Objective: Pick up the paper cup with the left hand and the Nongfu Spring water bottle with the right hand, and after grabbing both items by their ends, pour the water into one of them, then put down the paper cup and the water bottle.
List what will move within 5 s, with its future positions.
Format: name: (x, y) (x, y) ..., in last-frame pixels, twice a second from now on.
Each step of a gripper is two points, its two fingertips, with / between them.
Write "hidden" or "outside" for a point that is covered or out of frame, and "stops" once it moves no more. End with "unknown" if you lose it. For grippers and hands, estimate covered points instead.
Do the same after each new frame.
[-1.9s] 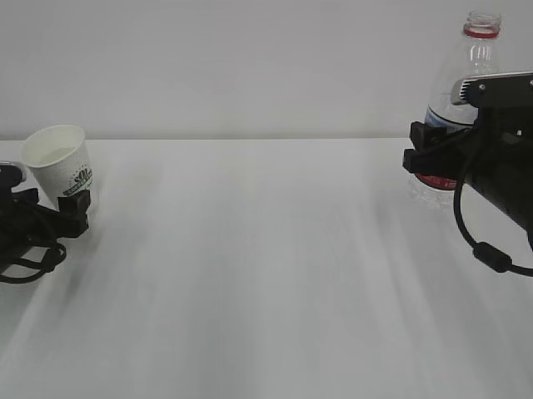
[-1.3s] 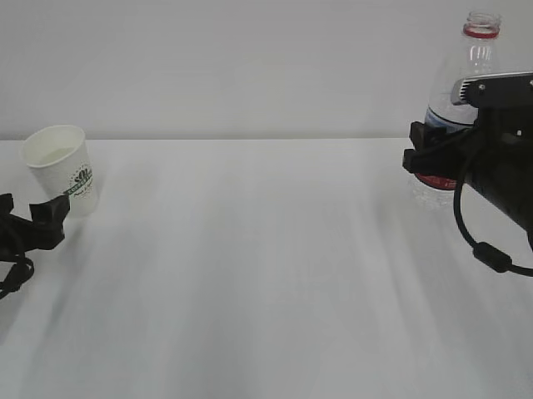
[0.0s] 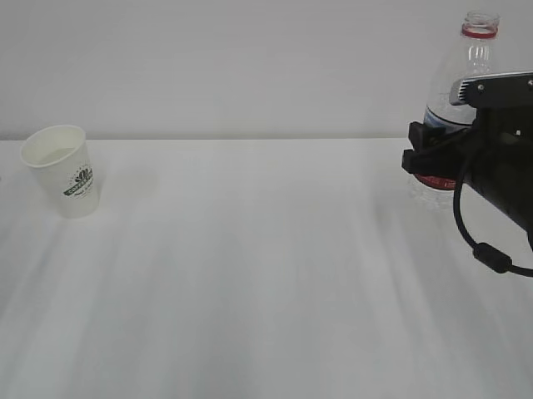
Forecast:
clear water bottle with red label: (455, 116) (455, 114) (429, 129) (412, 138) (406, 142) stops
robot's left gripper: outside outside outside outside outside outside outside outside outside outside/(1, 181) outside
robot's right gripper: (413, 132)/(455, 126) (413, 130)/(454, 124) (392, 146)/(430, 140) (378, 149)/(413, 143) (375, 152)/(410, 147) (372, 147)/(414, 142) (370, 150)/(412, 144) (379, 147)/(424, 141) (384, 158)/(428, 154) (399, 159)/(446, 155) (415, 142)/(466, 137)

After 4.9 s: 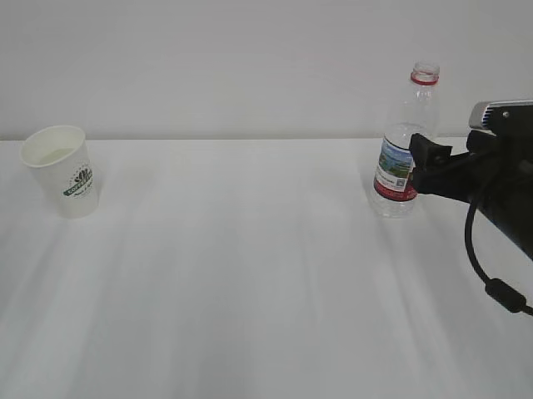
robot's right gripper: (413, 146)/(463, 141) (429, 114)/(484, 108) (453, 86)/(512, 79) (479, 67)/outside (520, 52)/outside outside outside outside outside stops

